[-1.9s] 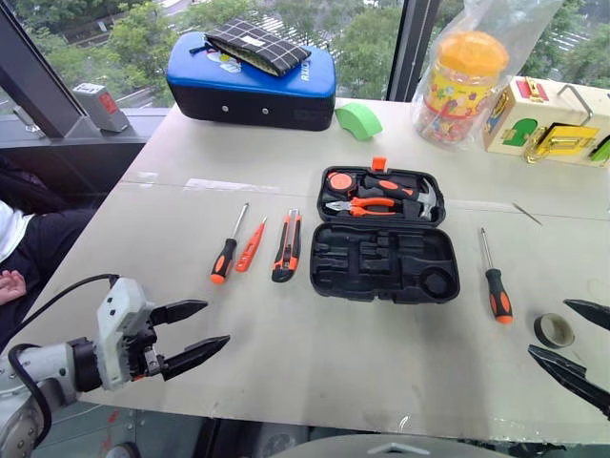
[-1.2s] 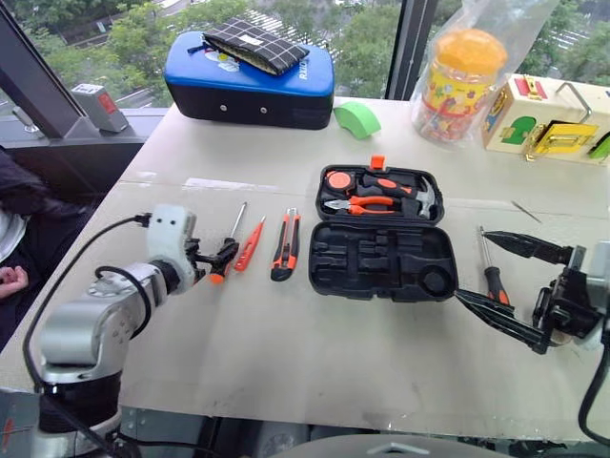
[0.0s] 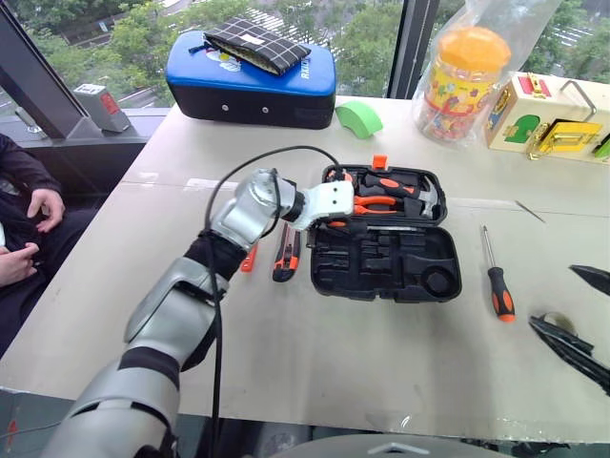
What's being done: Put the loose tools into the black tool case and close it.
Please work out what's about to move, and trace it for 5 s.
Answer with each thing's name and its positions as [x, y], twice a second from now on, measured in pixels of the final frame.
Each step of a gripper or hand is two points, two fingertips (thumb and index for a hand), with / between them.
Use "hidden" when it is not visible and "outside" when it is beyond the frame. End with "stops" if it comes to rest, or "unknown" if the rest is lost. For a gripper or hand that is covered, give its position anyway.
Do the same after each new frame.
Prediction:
black tool case: [385, 234] [387, 232] [390, 231] [386, 229] [381, 228] [384, 228] [378, 227] [376, 227] [381, 227] [378, 227] [375, 226]
black and orange screwdriver: [498, 282] [500, 283] [506, 286] [502, 284] [498, 282] [498, 282] [473, 237] [424, 221] [392, 235] [392, 239] [392, 242]
left gripper: [362, 224]/[362, 232] [360, 227]/[360, 234] [351, 219]/[349, 223] [352, 210]/[350, 214] [354, 201]/[352, 205] [347, 230]/[347, 265] [328, 247]/[333, 293] [294, 258]/[307, 302] [269, 269]/[289, 315] stops
right gripper: [569, 267]/[529, 320] [575, 256]/[532, 310] [553, 250]/[510, 300] [544, 252]/[500, 296] [536, 253]/[490, 292] [513, 268]/[481, 287] [474, 235]/[465, 250] [428, 218]/[428, 233] [402, 232]/[401, 242] [403, 236]/[402, 247] [404, 239]/[402, 252]
hand on the left: [37, 246]/[36, 261] [43, 245]/[43, 258] [51, 241]/[52, 252] [36, 240]/[42, 251] [22, 239]/[31, 250] [35, 220]/[41, 230] [32, 219]/[36, 228] [33, 221]/[36, 230] [42, 218]/[47, 226] [35, 218]/[42, 228] [28, 218]/[38, 230]
hand on the right: [30, 215]/[40, 229] [27, 215]/[44, 219] [34, 196]/[42, 200] [37, 211]/[30, 213] [40, 227]/[19, 226] [44, 225]/[30, 231] [33, 226]/[26, 239] [29, 224]/[25, 241] [38, 218]/[34, 239] [35, 220]/[31, 242] [32, 222]/[28, 245]

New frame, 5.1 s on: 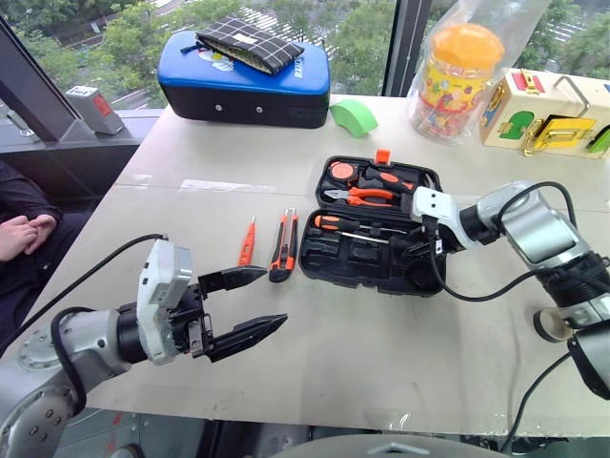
black tool case: [375, 226] [377, 227] [377, 227] [377, 227] [376, 228] [377, 228] [385, 229] stops
black and orange screwdriver: [350, 225] [351, 226] [352, 226] [352, 226] [350, 228] [352, 227] [359, 227] stops
black and orange screwdriver: [392, 242] [395, 239] [398, 240] [401, 245] [399, 246] [401, 246] [408, 247] stops
orange voltage tester: [247, 244] [248, 244] [249, 244] [249, 244] [247, 245] [249, 244] [250, 241] [254, 239] [339, 211] [355, 241] [355, 242]
orange and black utility knife: [284, 246] [285, 247] [285, 247] [285, 247] [283, 248] [286, 247] [293, 246] stops
roll of black tape: [552, 324] [554, 326] [555, 327] [555, 327] hidden hidden hidden [568, 339] [565, 337] [565, 337] hidden
left gripper: [268, 271]/[288, 316] [266, 272]/[287, 317] [266, 271]/[287, 316] [267, 268]/[288, 314] [266, 265]/[288, 309] [224, 239]/[262, 258] [237, 239]/[259, 249] [250, 239]/[259, 241] [327, 211]/[329, 219] [343, 236]/[341, 243] [347, 238]/[345, 245]
right gripper: [404, 239]/[402, 253] [408, 235]/[405, 249] [405, 230]/[403, 242] [396, 221]/[396, 227] [394, 239]/[395, 246] [384, 227]/[382, 241] [398, 228]/[388, 269] [416, 228]/[403, 288] [457, 238]/[430, 295] [475, 251]/[442, 306] [482, 252]/[447, 306]
hand on the left: [27, 219]/[37, 230] [33, 220]/[42, 231] [36, 221]/[44, 232] [36, 222]/[43, 234] [33, 225]/[40, 237] [40, 224]/[47, 236] [51, 217]/[57, 229] [59, 211]/[66, 223] stops
hand on the right: [31, 222]/[28, 245] [38, 222]/[32, 246] [40, 223]/[34, 247] [40, 223]/[34, 248] [38, 227]/[32, 252] [44, 225]/[39, 249] [54, 218]/[50, 242] [63, 213]/[58, 236] [58, 214]/[53, 237] stops

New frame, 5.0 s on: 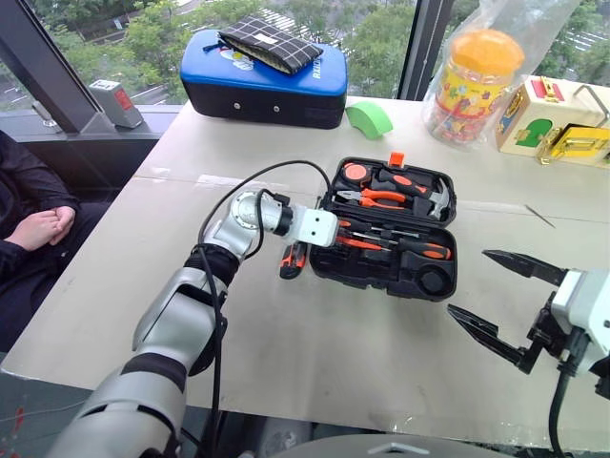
orange and black utility knife: [296, 244] [296, 244] [294, 244] [296, 244] [297, 244] [298, 244] [299, 243] [304, 241] [330, 232] [366, 267] [366, 267]
left gripper: [347, 238]/[345, 245] [365, 220]/[364, 225] [362, 230]/[361, 234] [322, 226]/[333, 233] [277, 211]/[305, 220] [278, 224]/[303, 226] [288, 236]/[309, 235] [298, 242]/[313, 246] [322, 223]/[326, 242] [360, 258]/[354, 274] [366, 254]/[366, 287]
right gripper: [482, 252]/[447, 306] [480, 248]/[446, 302] [479, 249]/[445, 302] [473, 249]/[442, 304] [464, 248]/[437, 304] [464, 247]/[439, 304] [464, 246]/[440, 303] [465, 247]/[441, 304] [468, 252]/[444, 307] [498, 268]/[467, 324] [517, 273]/[486, 330]

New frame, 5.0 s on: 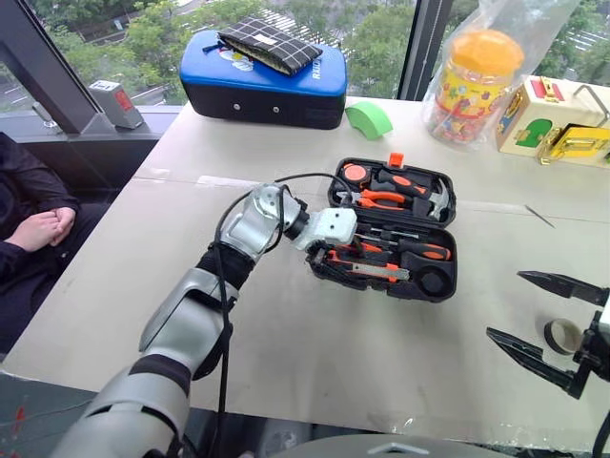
roll of black tape: [563, 336] [566, 338] [564, 336] [560, 333] [536, 318] [443, 259] [437, 271] [436, 275] stops
left gripper: [366, 254]/[366, 287] [357, 256]/[356, 260] [375, 259]/[373, 262] [392, 257]/[390, 288] [377, 258]/[376, 288] [324, 264]/[329, 295] [320, 255]/[327, 284] [317, 246]/[326, 272] [314, 253]/[323, 277] [310, 240]/[322, 262] [305, 215]/[321, 230]
right gripper: [517, 273]/[486, 330] [507, 271]/[477, 327] [521, 277]/[479, 320] [560, 325]/[539, 330] [529, 313]/[514, 322] [439, 264]/[428, 279] [437, 278]/[422, 297] [428, 273]/[423, 281] [428, 273]/[425, 277] [434, 246]/[428, 254] [443, 196]/[430, 209]

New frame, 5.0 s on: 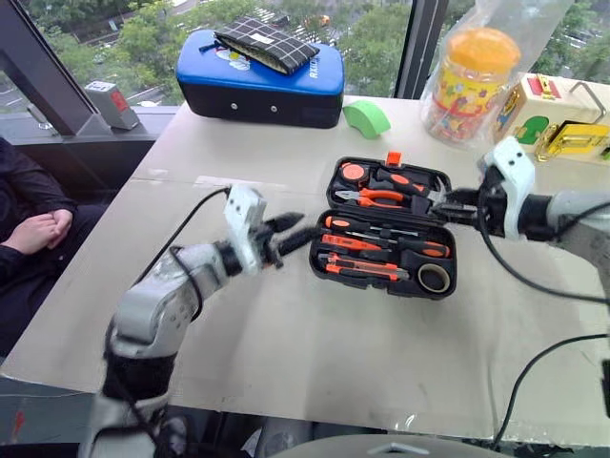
black tool case: [386, 228] [386, 229] [387, 231] [383, 241] [386, 271] [389, 256] [387, 260] [368, 299] [371, 302] [368, 241] [365, 236]
black and orange screwdriver: [360, 227] [360, 229] [360, 230] [356, 240] [355, 275] [357, 265] [357, 260] hidden hidden hidden hidden
black and orange screwdriver: [409, 246] [409, 248] [410, 249] [406, 262] [412, 294] [414, 284] [412, 282] hidden hidden hidden hidden
orange voltage tester: [352, 243] [351, 245] [351, 248] [346, 260] [347, 298] [349, 287] [348, 281] hidden hidden hidden hidden
orange and black utility knife: [363, 268] [363, 270] [362, 273] [357, 287] [363, 329] [366, 317] [357, 313] [343, 324] hidden hidden hidden
roll of black tape: [434, 278] [434, 280] [435, 284] [432, 299] [444, 336] [444, 323] [434, 326] [417, 344] hidden hidden hidden
left gripper: [305, 215]/[321, 230] [314, 198]/[326, 207] [325, 191]/[330, 199] [331, 192]/[331, 199] [323, 218]/[323, 224] [324, 209]/[325, 214] [311, 215]/[312, 223] [265, 263]/[270, 280] [273, 286]/[272, 294] [301, 294]/[300, 300] [328, 245]/[327, 249]
right gripper: [443, 196]/[430, 209] [453, 187]/[437, 200] [450, 190]/[443, 200] [448, 202]/[448, 209] [451, 225]/[451, 230] [457, 215]/[457, 221] [474, 246]/[470, 254] [481, 362]/[472, 379] [431, 398]/[430, 406] [412, 269]/[411, 275] [405, 278]/[404, 282]

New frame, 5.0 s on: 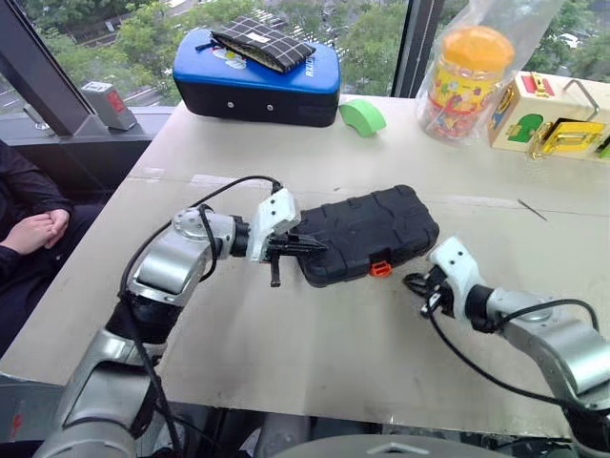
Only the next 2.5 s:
left gripper: [328, 245]/[327, 249] [335, 243]/[334, 247] [333, 243]/[332, 247] [332, 242]/[331, 246] [335, 246]/[334, 250] [312, 253]/[323, 279]
right gripper: [405, 278]/[404, 282] [381, 273]/[380, 278] [377, 272]/[376, 277] [374, 272]/[373, 276] [364, 232]/[363, 236] [452, 259]/[424, 299]

